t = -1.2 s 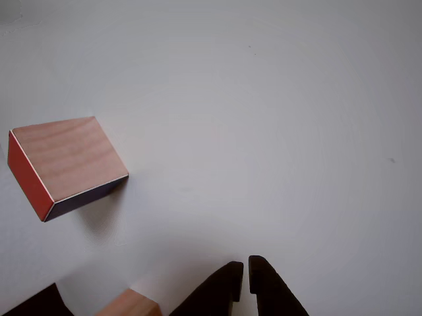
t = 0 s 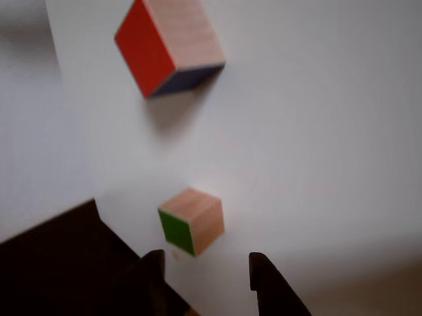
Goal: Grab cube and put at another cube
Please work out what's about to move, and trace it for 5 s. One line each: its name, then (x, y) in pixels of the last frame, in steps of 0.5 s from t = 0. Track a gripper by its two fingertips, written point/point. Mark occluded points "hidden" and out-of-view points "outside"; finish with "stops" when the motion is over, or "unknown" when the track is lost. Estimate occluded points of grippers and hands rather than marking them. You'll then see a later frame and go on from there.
wooden cube with green face: (193, 221) (206, 180) (166, 195) (159, 204) (144, 240) (139, 263) (169, 259) (175, 258) stops
black robot gripper: (161, 251)/(253, 253) (82, 261)/(253, 253) (49, 269)/(253, 253) (48, 269)/(253, 253) (48, 269)/(253, 253) (57, 267)/(253, 253) (100, 258)/(253, 253) (109, 257)/(253, 253) stops

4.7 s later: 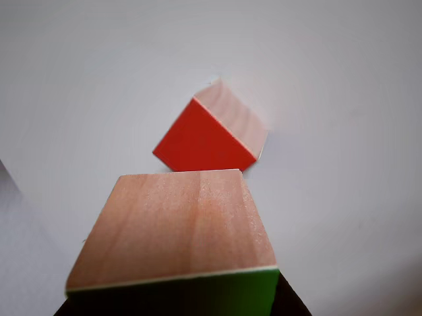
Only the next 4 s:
wooden cube with green face: (175, 257) (175, 257) (175, 257) (165, 219) (155, 182) (145, 144) (98, 161) (52, 178) (5, 194)
black robot gripper: (109, 257)/(253, 253) (109, 257)/(253, 253) (109, 257)/(253, 253) (94, 259)/(253, 253) (78, 262)/(253, 253) (63, 265)/(253, 253) (122, 264)/(253, 254) (181, 263)/(253, 255) (239, 263)/(253, 257)

